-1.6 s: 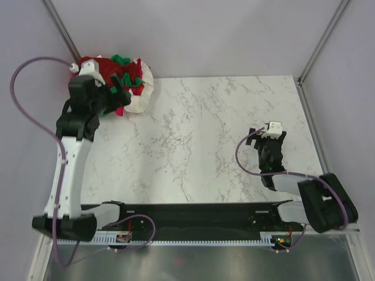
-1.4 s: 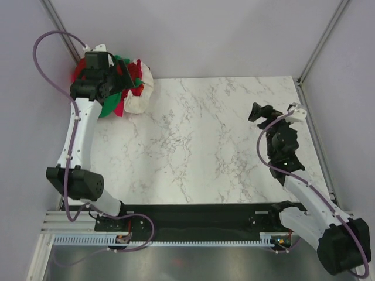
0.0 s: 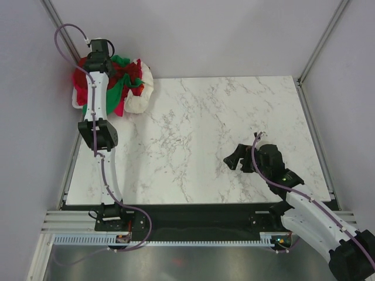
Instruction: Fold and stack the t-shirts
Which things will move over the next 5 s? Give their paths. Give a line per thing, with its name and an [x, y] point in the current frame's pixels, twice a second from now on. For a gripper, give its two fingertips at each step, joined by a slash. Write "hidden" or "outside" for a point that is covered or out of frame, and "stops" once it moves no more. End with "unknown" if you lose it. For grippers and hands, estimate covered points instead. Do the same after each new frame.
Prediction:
dark red t-shirt: [103, 75] [124, 62] [122, 88] [162, 117] [191, 128] [195, 129] [195, 129] [195, 129] [188, 130] [180, 132] [175, 133]
robot's left gripper: [109, 75]/[109, 75] [120, 39]/[120, 39] outside [188, 52]/[188, 52] [202, 114]/[220, 118] [155, 143]/[171, 139] [148, 147]/[163, 139] [150, 145]/[160, 139] [153, 124]/[153, 124] [134, 91]/[134, 91] [141, 107]/[141, 107]
robot's right gripper: [224, 160]/[239, 161] [225, 162]/[240, 163] [228, 161]/[244, 162] [262, 130]/[281, 138] [251, 135]/[270, 142] [223, 142]/[241, 145] [216, 142]/[233, 144] [217, 147]/[235, 147] [219, 150]/[236, 151] [217, 148]/[235, 149] [203, 154]/[220, 153]

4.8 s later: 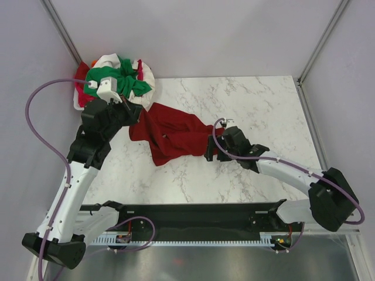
dark red t-shirt: [175, 133] [175, 133] [178, 132] [187, 119] [214, 142] [219, 163] stops
robot's left gripper: [141, 105]/[141, 105] [141, 108]/[141, 108] [138, 107]/[138, 107] [126, 80]/[126, 80] [178, 105]/[178, 105] [206, 157]/[217, 165] [161, 136]/[179, 139] [149, 148]/[168, 150] stops
robot's right gripper: [205, 155]/[222, 154] [205, 151]/[216, 150] [227, 137]/[227, 137] [289, 104]/[289, 104] [289, 124]/[307, 138] [264, 117]/[281, 127] [203, 169]/[218, 166] [191, 178]/[200, 174] [192, 185]/[202, 181] [200, 182]/[200, 182] [214, 165]/[214, 165]

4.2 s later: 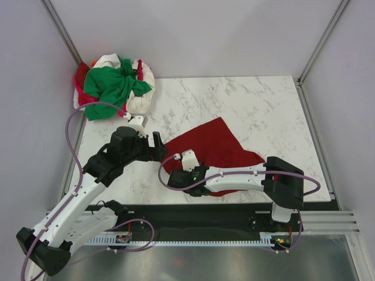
dark red t-shirt: [219, 163] [219, 163] [220, 163] [224, 161] [226, 160] [226, 160] [226, 160] [227, 159] [224, 161] stops
robot's left gripper: [148, 148]/[167, 149] [148, 148]/[166, 149] [149, 152]/[168, 152] [158, 158]/[175, 156] [165, 162]/[178, 160] [165, 171]/[179, 168] [173, 160]/[173, 160] [163, 144]/[163, 144] [163, 169]/[176, 170] [153, 167]/[165, 165] [154, 169]/[163, 166]
robot's right gripper: [195, 184]/[202, 181] [202, 180]/[202, 180] [244, 146]/[244, 146] [286, 131]/[286, 131] [282, 129]/[282, 129] [277, 129]/[277, 129] [277, 131]/[277, 131] [277, 130]/[277, 130] [277, 133]/[277, 133] [274, 135]/[274, 135] [271, 136]/[271, 136]

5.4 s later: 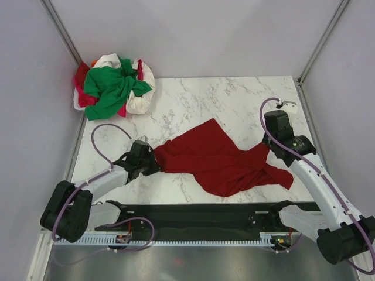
robot's left gripper: [161, 168]/[161, 168] [150, 136]/[150, 136] [93, 126]/[93, 126] [122, 90]/[122, 90] [150, 107]/[161, 103] [149, 133]/[162, 131] [141, 144]/[154, 143] [141, 146]/[154, 146] [141, 146]/[153, 146] [141, 147]/[153, 146] [157, 153]/[168, 151]
robot's right gripper: [271, 136]/[271, 136] [267, 121]/[267, 121] outside [352, 67]/[352, 67] [270, 86]/[287, 89] [264, 98]/[280, 103] [260, 117]/[268, 123] [259, 121]/[263, 124] [251, 100]/[251, 100] [231, 95]/[242, 99] [260, 98]/[273, 104]

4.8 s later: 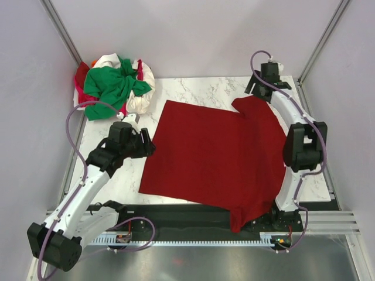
dark red t-shirt: [218, 157] [218, 157] [217, 156] [217, 153] [219, 151] stops
robot's left gripper: [144, 149]/[155, 148] [163, 154]/[173, 152] [161, 152]/[171, 150] [160, 156]/[169, 153] [160, 155]/[169, 152] [159, 153]/[168, 150] [161, 135]/[173, 131] [170, 98]/[182, 96] [166, 100]/[179, 98] [172, 106]/[172, 106] [169, 106]/[169, 106]
robot's right gripper: [249, 92]/[264, 97] [253, 106]/[265, 111] [250, 93]/[255, 95] [250, 91]/[250, 91] [248, 80]/[248, 80] [239, 67]/[252, 75] [263, 73]/[279, 81] [261, 95]/[276, 102] [257, 98]/[271, 104] [257, 101]/[270, 108] [265, 102]/[265, 103]

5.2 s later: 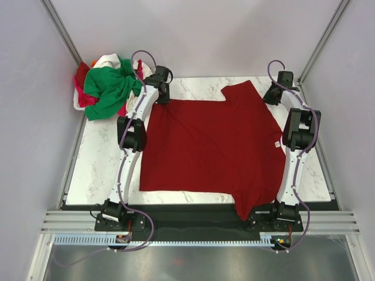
dark red t-shirt: [216, 147] [215, 140] [216, 138] [216, 138] [216, 138] [215, 137] [213, 135] stops
robot's left gripper: [165, 105]/[165, 105] [159, 101]/[159, 101] [163, 99]/[173, 98] [203, 133]/[213, 134] [238, 169]/[246, 171] [242, 175]/[249, 177] [225, 151]/[232, 151] [224, 149]/[230, 149] [223, 149]/[230, 149] [219, 152]/[227, 152] [191, 159]/[203, 160]
robot's right gripper: [264, 101]/[264, 101] [261, 89]/[261, 89] [266, 85]/[278, 93] [266, 125]/[279, 135] [261, 153]/[274, 163] [260, 153]/[273, 163] [246, 159]/[261, 167] [226, 177]/[242, 182] [221, 179]/[232, 182] [231, 181]/[231, 181] [256, 175]/[256, 175]

